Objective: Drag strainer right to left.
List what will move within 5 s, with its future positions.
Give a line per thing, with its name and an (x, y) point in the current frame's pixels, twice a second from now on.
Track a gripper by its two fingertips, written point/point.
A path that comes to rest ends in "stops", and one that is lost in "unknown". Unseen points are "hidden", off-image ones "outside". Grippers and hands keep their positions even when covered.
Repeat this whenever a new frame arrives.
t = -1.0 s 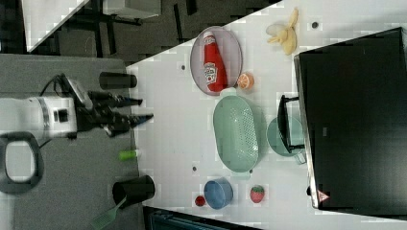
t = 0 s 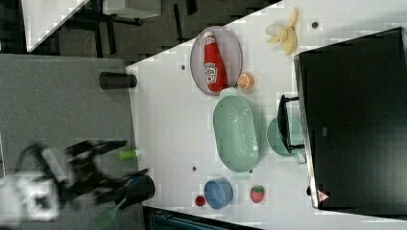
green oval strainer: (237, 133) (237, 133) (237, 133) (236, 133) (234, 133) (232, 133) (217, 135) (206, 136) (197, 137) (187, 138) (176, 140)
black robot gripper: (135, 144)/(148, 170) (183, 134)/(192, 161) (227, 125)/(232, 152) (229, 125)/(233, 150) (231, 124)/(235, 149) (233, 124)/(235, 148) (216, 125)/(218, 149) (206, 126)/(208, 148) (197, 126)/(199, 148) (189, 128)/(190, 148) (178, 132)/(180, 152)

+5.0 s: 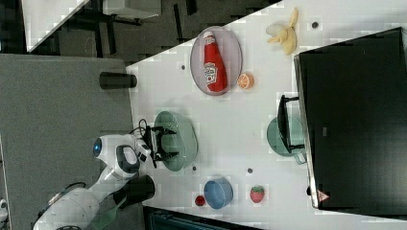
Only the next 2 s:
black robot gripper: (177, 133)/(179, 152) (171, 134)/(174, 154) (162, 132)/(166, 152) (149, 128)/(155, 148) (140, 125)/(148, 145)

